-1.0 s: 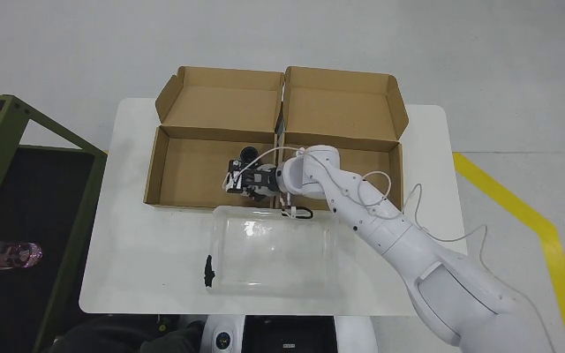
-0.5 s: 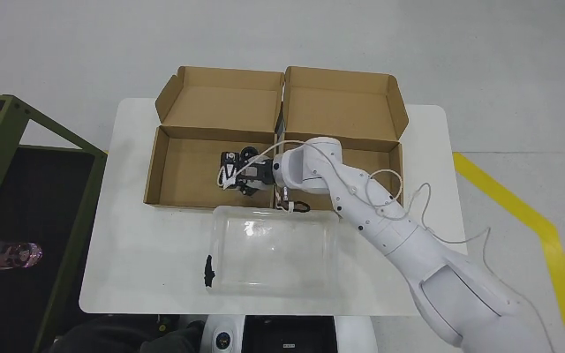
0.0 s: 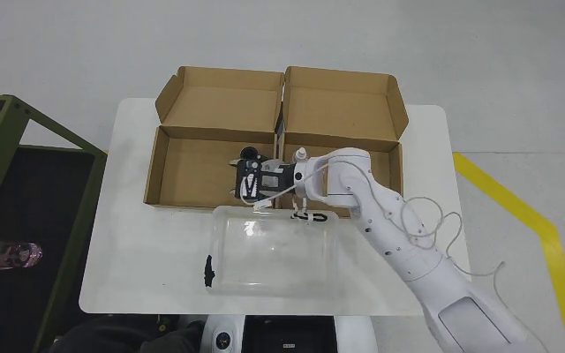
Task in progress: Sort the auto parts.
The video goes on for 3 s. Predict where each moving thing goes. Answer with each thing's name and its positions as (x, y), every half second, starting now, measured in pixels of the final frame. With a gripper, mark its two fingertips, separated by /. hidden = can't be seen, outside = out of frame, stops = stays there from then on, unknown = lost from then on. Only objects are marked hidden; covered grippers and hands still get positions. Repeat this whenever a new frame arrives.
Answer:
robot's right gripper: (232, 195)/(235, 165) (266, 209)/(274, 172) (305, 217)/(325, 174) (358, 217)/(390, 179) (387, 226)/(436, 185) (390, 227)/(442, 185) (390, 227)/(442, 185)

